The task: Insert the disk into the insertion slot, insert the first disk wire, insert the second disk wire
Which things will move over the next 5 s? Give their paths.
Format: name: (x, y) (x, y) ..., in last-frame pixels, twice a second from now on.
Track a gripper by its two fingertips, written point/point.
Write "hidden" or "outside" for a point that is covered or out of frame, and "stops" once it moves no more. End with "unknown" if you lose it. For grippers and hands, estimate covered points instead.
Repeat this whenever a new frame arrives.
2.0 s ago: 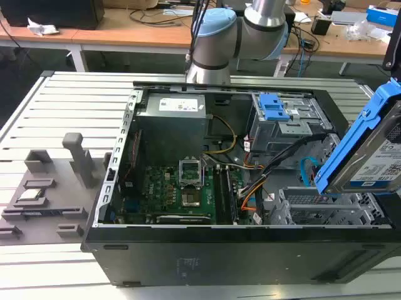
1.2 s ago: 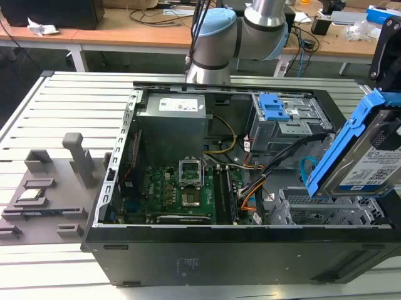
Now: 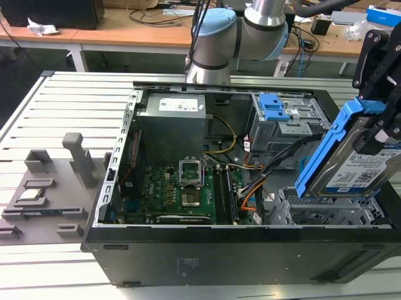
hard disk in blue caddy: (366, 149) (363, 152) (360, 155) (358, 156) (355, 156) (351, 157) (349, 159) (347, 162) (344, 165) (342, 167) (340, 170)
black two-finger gripper: (365, 149)/(362, 139) (361, 153)/(358, 143) (358, 156)/(355, 147) (356, 157)/(353, 148) (353, 158)/(350, 148) (348, 158)/(346, 149) (345, 160)/(343, 151) (343, 163)/(340, 154) (340, 166)/(338, 157) (338, 169)/(335, 160) (336, 172)/(333, 163)

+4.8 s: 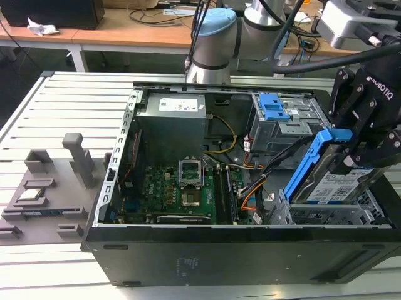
hard disk in blue caddy: (341, 169) (339, 171) (338, 173) (329, 185) (309, 213) stops
black two-finger gripper: (336, 171)/(334, 162) (335, 173)/(332, 165) (333, 175)/(330, 167) (332, 177)/(328, 164) (333, 180)/(323, 157) (329, 175)/(323, 164) (326, 172)/(324, 167) (326, 172)/(324, 167) (332, 169)/(330, 164) (336, 167)/(333, 162) (335, 167)/(333, 162)

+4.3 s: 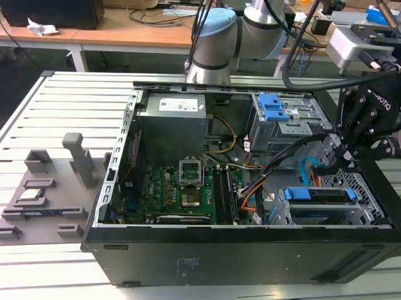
black two-finger gripper: (336, 167)/(333, 162) (336, 167)/(333, 162) (335, 167)/(333, 162) (335, 167)/(332, 162) (334, 168)/(332, 162) (334, 170)/(330, 162) (333, 172)/(329, 162) (332, 173)/(328, 163) (332, 172)/(329, 165) (332, 174)/(330, 168) (333, 176)/(330, 170)

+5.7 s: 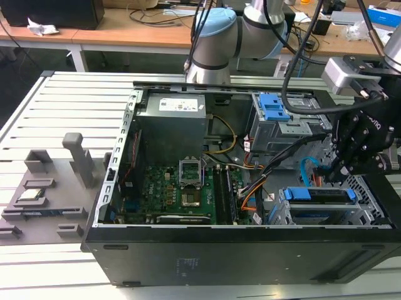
red and orange power wire: (321, 178) (322, 179) (324, 180) (326, 181) stops
black two-finger gripper: (334, 179)/(331, 173) (335, 181)/(332, 176) (335, 184)/(333, 178) (336, 187)/(333, 181) (336, 189)/(334, 183) (337, 190)/(334, 184) (336, 191)/(334, 185) (335, 191)/(333, 186) (336, 191)/(333, 184) (337, 191)/(333, 182) (338, 191)/(334, 180)

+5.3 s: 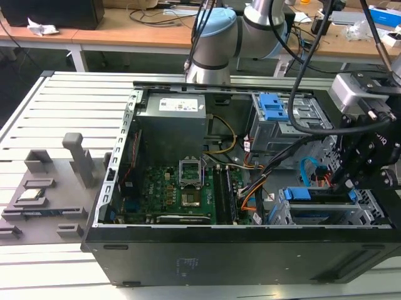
black two-finger gripper: (338, 191)/(334, 179) (343, 180)/(339, 169) (348, 168)/(345, 159) (352, 160)/(349, 153) (355, 158)/(350, 150) (357, 162)/(349, 147) (347, 167)/(340, 151) (334, 172)/(329, 158) (324, 177)/(319, 163) (322, 177)/(319, 165) (321, 176)/(318, 166)

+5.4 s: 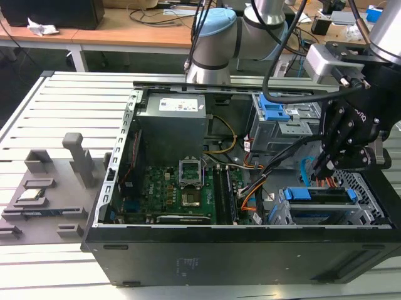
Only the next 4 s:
black two-finger gripper: (320, 176)/(317, 167) (321, 180)/(318, 172) (322, 184)/(319, 177) (322, 187)/(320, 182) (322, 189)/(320, 183) (322, 190)/(319, 185) (322, 192)/(318, 183) (325, 189)/(320, 178) (330, 180)/(325, 169)

